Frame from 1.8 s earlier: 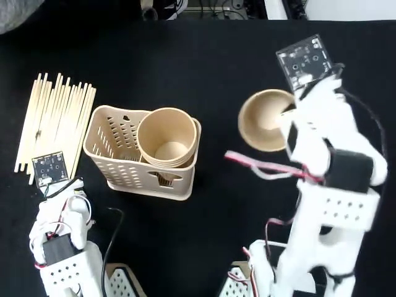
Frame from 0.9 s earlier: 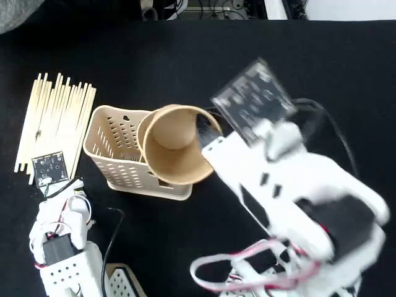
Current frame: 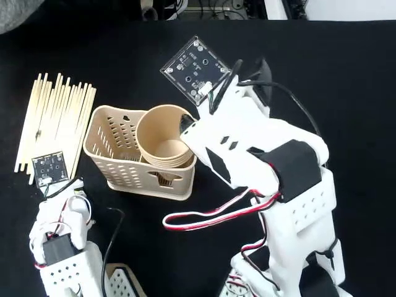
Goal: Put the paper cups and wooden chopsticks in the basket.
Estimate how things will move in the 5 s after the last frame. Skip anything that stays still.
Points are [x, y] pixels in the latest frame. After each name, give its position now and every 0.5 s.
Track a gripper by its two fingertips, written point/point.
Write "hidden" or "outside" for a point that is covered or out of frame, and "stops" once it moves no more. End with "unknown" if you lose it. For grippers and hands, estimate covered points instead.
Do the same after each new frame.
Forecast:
wooden chopstick: [53, 126] [53, 126] [53, 126] [53, 126] [53, 126] [53, 126] [52, 126] [50, 126] [44, 126] [41, 129] [41, 133]
wooden chopstick: [49, 126] [49, 126] [49, 126] [49, 126] [49, 126] [49, 126] [48, 125] [46, 123] [44, 123] [51, 124] [69, 127]
wooden chopstick: [42, 136] [42, 136] [42, 136] [42, 136] [42, 136] [42, 136] [42, 136] [41, 135] [40, 134] [39, 143] [39, 168]
bunch of wooden chopsticks: [73, 132] [73, 132] [73, 132] [73, 132] [73, 132] [73, 132] [73, 132] [74, 132] [78, 133] stops
left gripper: [61, 186]/[66, 184] [61, 186]/[66, 184] [61, 186]/[66, 184] [60, 185]/[65, 184] [50, 175]/[58, 175] [28, 136]/[46, 136] [29, 121]/[48, 124] [36, 122]/[52, 124] [38, 117]/[50, 120] [34, 124]/[46, 127] [22, 148]/[38, 150]
right gripper: [183, 119]/[262, 59] [195, 121]/[222, 102] [251, 127]/[263, 118] [286, 166]/[292, 165] [282, 174]/[288, 174] [270, 175]/[276, 174] [263, 180]/[268, 178] stops

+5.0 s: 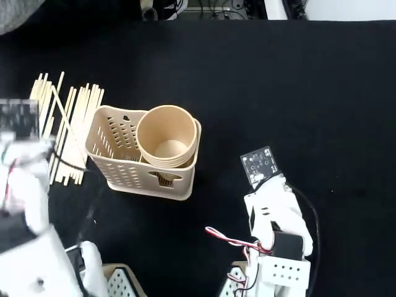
wooden chopstick: [41, 133] [41, 133] [41, 133] [37, 129] [32, 124] [21, 129] [8, 139] [15, 108] [49, 83] [81, 83] [102, 112]
wooden chopstick: [59, 133] [59, 133] [59, 133] [50, 130] [38, 127] [23, 133] [10, 142] [19, 111] [56, 94] [94, 102] [124, 121]
wooden chopstick: [69, 127] [69, 127] [69, 127] [82, 122] [99, 115] [109, 111] stops
left gripper: [22, 148]/[38, 150] [34, 127]/[59, 133] [34, 135]/[62, 146] [32, 134]/[53, 142] [29, 131]/[41, 135] [19, 134]/[26, 135] [3, 136]/[9, 136] [0, 90]/[4, 87] [48, 87]/[55, 83] [84, 99]/[97, 95] [70, 119]/[96, 110]

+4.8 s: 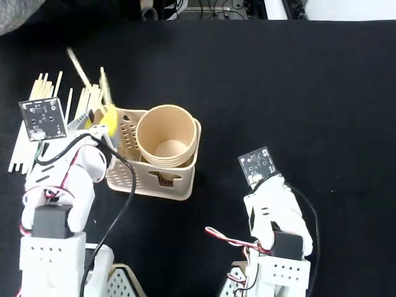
wooden chopstick: [96, 99] [111, 132] stops
wooden chopstick: [111, 116] [143, 127] stops
wooden chopstick: [43, 174] [43, 174] [43, 174] [43, 174] [44, 174] [49, 177] [60, 93] [95, 97] [102, 95] stops
wooden chopstick: [49, 116] [49, 116] [49, 116] [49, 116] [47, 116] [33, 127] [19, 145] [6, 156] [31, 128] [46, 110] [61, 111]
wooden chopstick: [37, 127] [37, 127] [37, 127] [37, 127] [36, 127] [29, 127] stops
wooden chopstick: [36, 118] [36, 118] [36, 118] [36, 118] [35, 118] [27, 118] stops
pair of wooden chopsticks: [25, 123] [25, 123] [25, 123] [25, 123] [25, 123] [16, 122] stops
left gripper: [92, 110]/[112, 105] [37, 131]/[72, 117] [3, 145]/[32, 147] [9, 151]/[38, 154] [22, 150]/[49, 153] [32, 144]/[40, 145] [17, 145]/[24, 146] [3, 151]/[5, 149] [26, 122]/[32, 119] [35, 101]/[43, 96] [28, 101]/[42, 95]

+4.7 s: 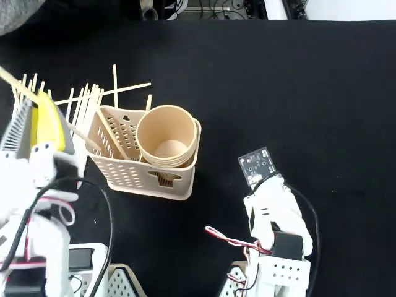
wooden chopstick: [47, 107] [71, 114] [95, 121] [115, 127] stops
wooden chopstick: [32, 127] [32, 127] [32, 127] [32, 127] [32, 127] [32, 127] [11, 129] [13, 114] [29, 106] [53, 112] [86, 121]
wooden chopstick: [24, 126] [24, 126] [24, 126] [24, 126] [24, 126] [24, 126] [15, 127] [17, 128] stops
wooden chopstick: [27, 118] [27, 118] [27, 118] [27, 118] [27, 118] [27, 118] [7, 124] [9, 131] [12, 138] stops
pair of wooden chopsticks: [16, 122] [16, 122] [16, 122] [16, 122] [16, 122] [16, 122] hidden hidden hidden [1, 142] [1, 142]
left gripper: [33, 96]/[41, 92] [25, 105]/[42, 97] [18, 114]/[44, 102] [12, 121]/[44, 108] [7, 125]/[39, 117] [3, 129]/[34, 127] [9, 127]/[15, 127] [14, 125]/[21, 125] [33, 123]/[42, 121] [39, 113]/[53, 107] [35, 121]/[59, 111]

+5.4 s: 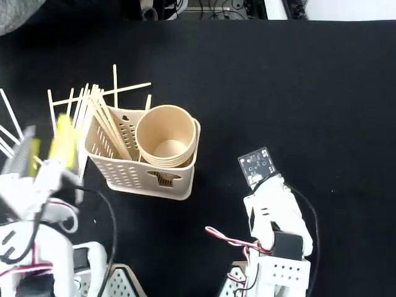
wooden chopstick: [19, 129] [19, 129] [19, 129] [19, 129] [16, 126] [10, 122] hidden hidden hidden [16, 119] [47, 112]
wooden chopstick: [12, 138] [12, 138] [12, 138] [12, 138] [18, 133] [15, 128] hidden hidden hidden [18, 125] [48, 121]
left gripper: [32, 127]/[64, 114] [0, 135]/[9, 122] [0, 135]/[9, 123] [0, 133]/[14, 120] [2, 124]/[16, 112] [1, 117]/[10, 110] outside outside outside [5, 101]/[12, 99] [33, 92]/[42, 90]

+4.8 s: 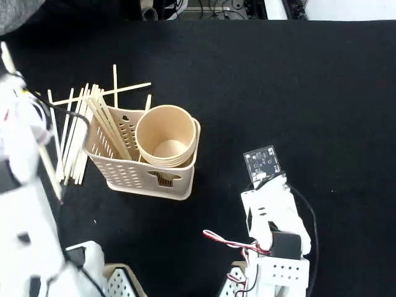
wooden chopstick: [32, 121] [76, 96] [74, 98] [95, 112] [112, 123] [119, 126] stops
wooden chopstick: [35, 129] [75, 105] [74, 108] [91, 118] [103, 125] [106, 127] stops
left gripper: [16, 92]/[24, 88] [67, 93]/[78, 92] [62, 93]/[75, 89] [71, 90]/[91, 84] [45, 95]/[73, 83] [0, 104]/[31, 86] outside outside outside outside outside

